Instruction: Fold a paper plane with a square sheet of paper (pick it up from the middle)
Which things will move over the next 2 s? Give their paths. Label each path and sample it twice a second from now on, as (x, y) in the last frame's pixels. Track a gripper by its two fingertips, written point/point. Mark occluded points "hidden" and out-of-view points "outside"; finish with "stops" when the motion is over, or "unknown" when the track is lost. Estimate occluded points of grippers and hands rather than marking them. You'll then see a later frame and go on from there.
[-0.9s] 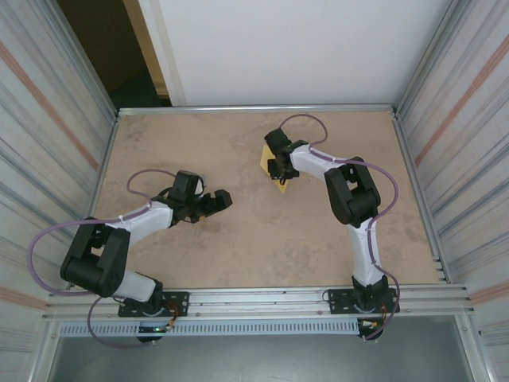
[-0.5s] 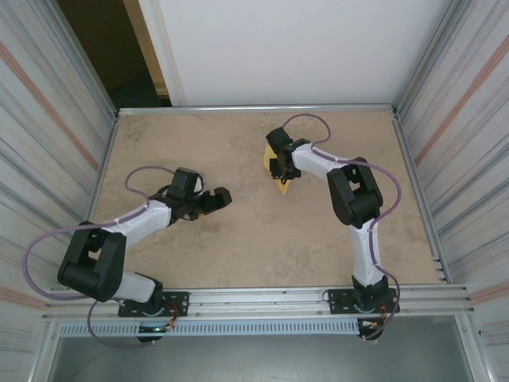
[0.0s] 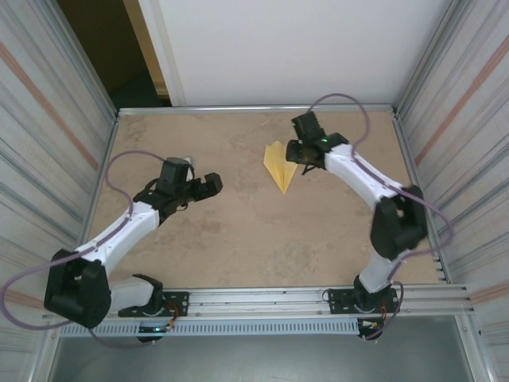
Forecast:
robot's left gripper: (194, 190)/(218, 183) (136, 201)/(163, 189) (145, 192)/(173, 189) (153, 185)/(179, 185) (156, 176)/(183, 177)
robot's right gripper: (293, 153)/(307, 154) (362, 174)/(390, 187) (356, 182)/(383, 191) (351, 177)/(377, 184) (344, 175)/(370, 180)

